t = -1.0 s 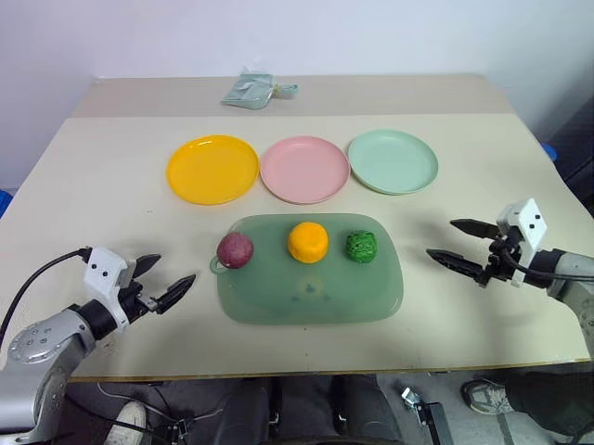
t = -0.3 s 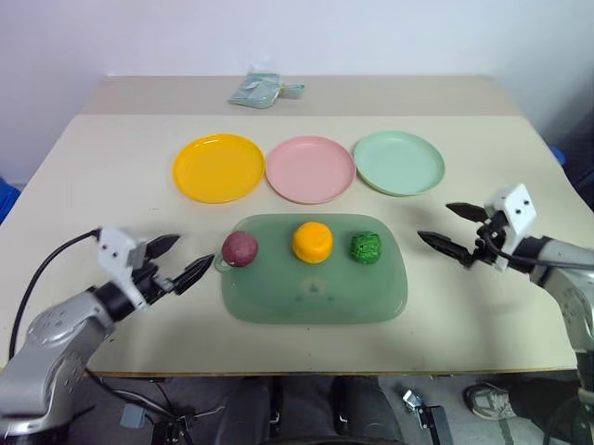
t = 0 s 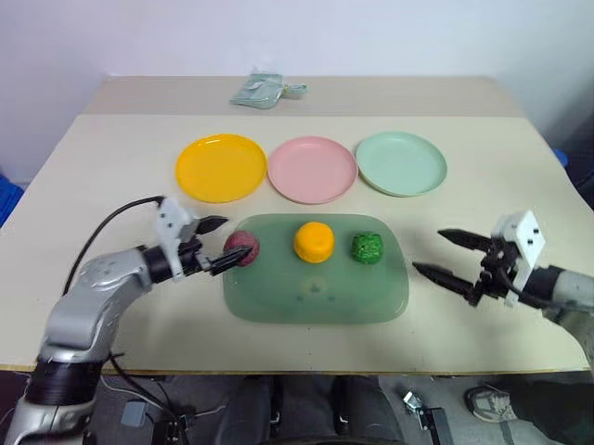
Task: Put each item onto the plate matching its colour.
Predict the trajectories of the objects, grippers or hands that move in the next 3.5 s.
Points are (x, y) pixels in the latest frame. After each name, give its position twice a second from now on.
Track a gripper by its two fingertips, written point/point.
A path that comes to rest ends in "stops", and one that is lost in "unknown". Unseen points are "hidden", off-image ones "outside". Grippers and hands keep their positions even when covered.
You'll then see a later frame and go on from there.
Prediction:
purple round fruit: (241, 248) (241, 248) (253, 197) (314, 171) (312, 181) (316, 182) (316, 182) (313, 179)
orange round fruit: (314, 242) (314, 242) (319, 241) (319, 241) (321, 241) (320, 241) (220, 164) (218, 166)
left gripper: (229, 219)/(253, 248) (236, 224)/(256, 255) (243, 187)/(267, 206) (310, 166)/(329, 174) (307, 199)/(317, 235) (327, 222)/(333, 255) (214, 156)/(235, 162) (200, 142)/(234, 159)
right gripper: (437, 232)/(412, 263) (423, 242)/(398, 275) (417, 243)/(394, 277) (407, 243)/(381, 275) (412, 237)/(386, 272) (407, 235)/(381, 269) (402, 230)/(377, 264) (387, 228)/(363, 261)

